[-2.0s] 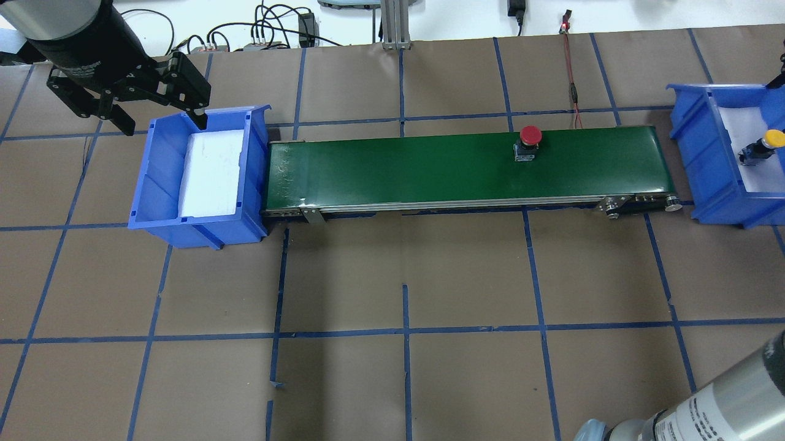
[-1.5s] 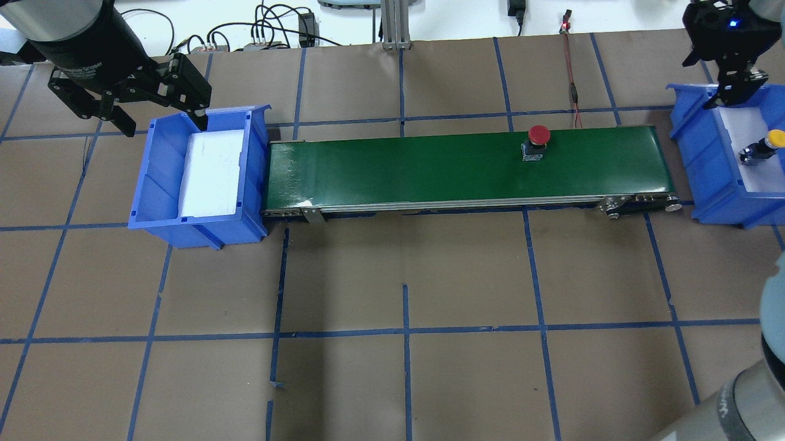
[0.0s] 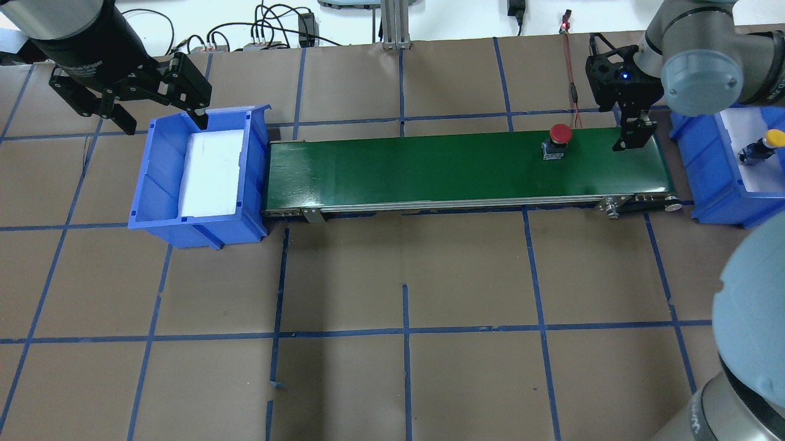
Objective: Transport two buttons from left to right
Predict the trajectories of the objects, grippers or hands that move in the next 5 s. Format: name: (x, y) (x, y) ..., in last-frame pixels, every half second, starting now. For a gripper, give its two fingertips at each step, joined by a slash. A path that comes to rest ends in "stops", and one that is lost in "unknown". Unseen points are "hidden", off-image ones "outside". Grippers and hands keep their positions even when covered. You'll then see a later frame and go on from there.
red push button: (557, 142) (566, 142) (574, 141) (581, 140) (587, 140) (596, 140) (603, 139) (611, 134) (629, 118) (681, 99) (765, 103)
robot's left gripper: (138, 132)/(204, 127) (138, 133)/(204, 128) (140, 136)/(205, 131) (139, 133)/(205, 128) (139, 134)/(205, 128) (140, 134)/(206, 129) (142, 136)/(207, 130) (134, 150)/(201, 145) (128, 156)/(196, 152) (133, 159)/(200, 155) (134, 160)/(200, 156)
robot's right gripper: (616, 148)/(605, 112) (621, 147)/(610, 110) (621, 146)/(610, 109) (620, 146)/(608, 110) (616, 149)/(605, 113) (615, 152)/(604, 115) (614, 154)/(602, 118) (612, 147)/(606, 128) (632, 124)/(627, 109) (735, 97)/(728, 81) (763, 119)/(757, 103)

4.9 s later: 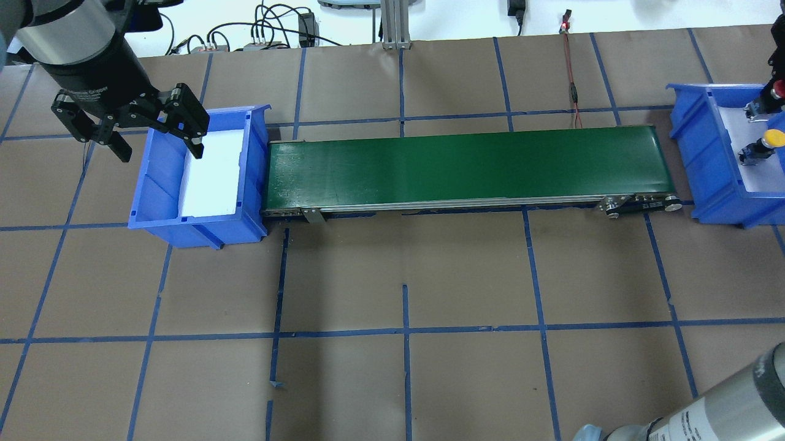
red push button: (768, 100) (752, 116) (742, 133) (741, 147) stops
robot's left gripper: (134, 160)/(200, 156) (134, 161)/(200, 157) (134, 161)/(200, 157) (133, 161)/(199, 157) (134, 161)/(200, 157) (134, 161)/(200, 157) (134, 162)/(200, 158) (134, 169)/(200, 165) (135, 170)/(201, 166) (142, 162)/(208, 158) (170, 145)/(234, 143)
robot's right gripper: (770, 113)/(763, 97) (742, 136)/(736, 121) (736, 147)/(727, 127) (756, 139)/(740, 100) (743, 110)/(738, 67) (648, 106)/(667, 66) (545, 111)/(588, 81) (523, 100)/(581, 84) (530, 101)/(591, 87) (539, 109)/(603, 94) (540, 109)/(604, 94)

